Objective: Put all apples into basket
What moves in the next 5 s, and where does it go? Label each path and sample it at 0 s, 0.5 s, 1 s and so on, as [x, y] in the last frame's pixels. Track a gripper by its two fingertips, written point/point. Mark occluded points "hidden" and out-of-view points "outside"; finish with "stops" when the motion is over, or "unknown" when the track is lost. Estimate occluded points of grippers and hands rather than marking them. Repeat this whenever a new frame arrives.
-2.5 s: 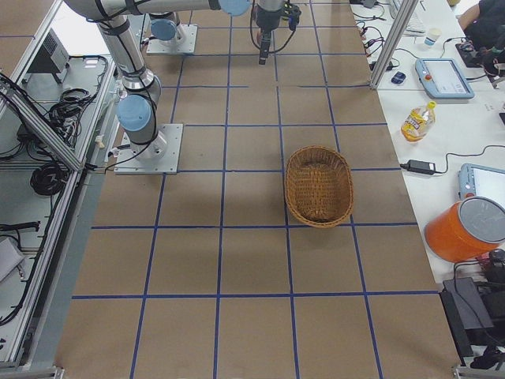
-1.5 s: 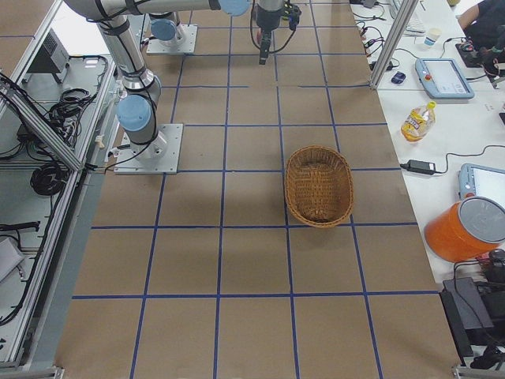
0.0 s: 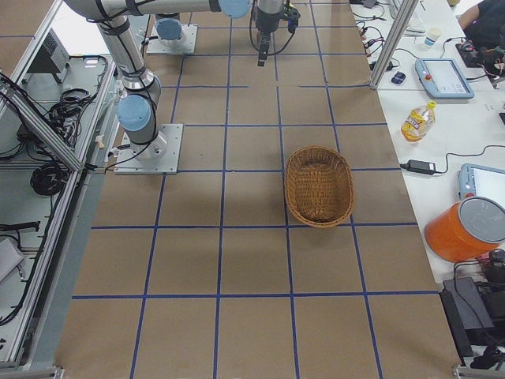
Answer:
red apple: hidden hidden hidden hidden [273, 43] [276, 60] [279, 77] [280, 83] stops
robot's left gripper: [259, 22]/[260, 31] [258, 32]/[259, 40] [262, 34]/[263, 43] [265, 34]/[265, 42] [275, 42]/[277, 47] [280, 64]/[280, 71] [278, 71]/[279, 80] [286, 40]/[289, 48] outside/[287, 2] outside [261, 1]/[259, 6]
robot's right gripper: [262, 50]/[260, 66] [261, 50]/[260, 66] [261, 50]/[260, 66] [262, 50]/[261, 66] [262, 50]/[261, 66] [263, 54]/[262, 70] [264, 60]/[262, 76] [273, 59]/[272, 75] [282, 54]/[281, 69] [281, 60]/[279, 74] [283, 68]/[280, 81]

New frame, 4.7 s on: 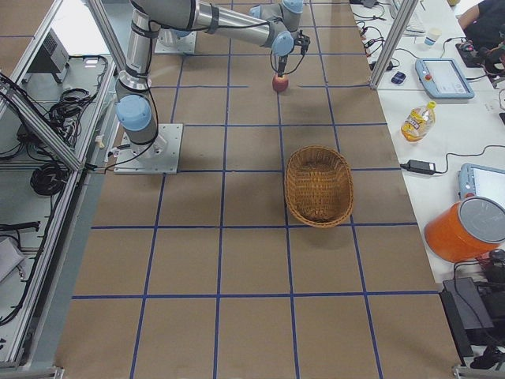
red apple: [280, 83] [280, 83] [280, 83] [283, 80] [287, 74] [298, 104] [309, 139] [315, 168] [318, 193] [318, 200] [318, 201]
dark red apple: hidden hidden [259, 13] [261, 11] [266, 7] [272, 24] [277, 45] [278, 61] [276, 74] stops
robot's left gripper: outside/[266, 1] [260, 4]/[257, 9] [257, 11]/[254, 17] [257, 13]/[255, 18] [263, 9]/[261, 14] [272, 26]/[271, 32] [274, 48]/[275, 54] [277, 66]/[278, 73] [277, 70]/[278, 80] [284, 54]/[287, 62] [288, 26]/[290, 32]
robot's right gripper: [282, 63]/[280, 76] [283, 70]/[280, 83] [282, 74]/[279, 86] [282, 76]/[279, 88] [289, 68]/[286, 79] [310, 83]/[307, 96] [315, 131]/[316, 146] [315, 171]/[319, 187] [318, 191]/[324, 207] [317, 193]/[323, 212] [313, 171]/[320, 191]

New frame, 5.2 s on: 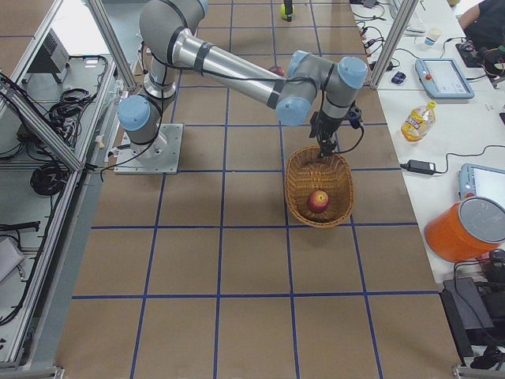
dark red apple: [275, 75] [275, 75] [275, 75] [275, 75] [275, 75] [282, 77] [291, 80] [300, 95] [309, 131] [317, 166] [312, 179]
green apple: [287, 10] hidden hidden hidden hidden hidden hidden hidden hidden [282, 84] [279, 82]
robot's left gripper: [287, 16]/[289, 22] outside/[286, 5] [291, 1]/[289, 10] [289, 5]/[288, 13] [287, 7]/[287, 15] [288, 6]/[288, 13] [285, 19]/[285, 26] [285, 41]/[286, 48] [282, 70]/[284, 77] [282, 67]/[285, 77] [286, 56]/[289, 67]
robot's right gripper: [312, 140]/[320, 160] [303, 78]/[310, 94] [287, 53]/[293, 67] [275, 57]/[281, 69] [272, 63]/[278, 75] [270, 69]/[276, 81] [281, 70]/[285, 82] [302, 87]/[302, 101] [309, 131]/[310, 146] [315, 162]/[316, 176] [310, 170]/[312, 185]

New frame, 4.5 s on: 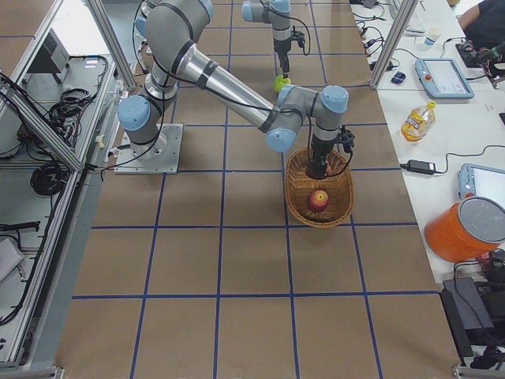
dark red apple: [318, 169] [312, 180] [310, 182] stops
green apple: [282, 84] [279, 82] [279, 82] [279, 82] [279, 82] [279, 82] [279, 82] [279, 81] [281, 79] [283, 77] [294, 93]
robot's left gripper: [282, 67]/[286, 77] [286, 54]/[290, 65] [283, 10]/[284, 20] outside outside outside outside outside outside outside outside
robot's right gripper: [315, 163]/[316, 177] [310, 171]/[311, 186] [307, 174]/[309, 190] [304, 148]/[307, 166] [298, 90]/[301, 107] [288, 61]/[288, 77] [286, 64]/[284, 79] [283, 71]/[281, 85] [278, 77]/[276, 90] [279, 77]/[278, 89] [297, 72]/[296, 85]

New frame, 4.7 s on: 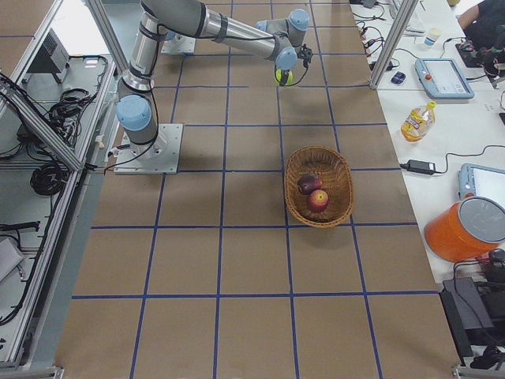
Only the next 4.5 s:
green apple: [284, 76] [299, 102] [314, 129] [317, 152] [313, 161] [309, 164] stops
robot's right gripper: [283, 73]/[282, 85] [305, 80]/[304, 93] [314, 120]/[317, 134] [316, 150]/[320, 166] [308, 155]/[311, 172] [309, 149]/[313, 168] [302, 124]/[306, 143] [285, 76]/[291, 93] [261, 49]/[264, 66] [262, 53]/[265, 70]

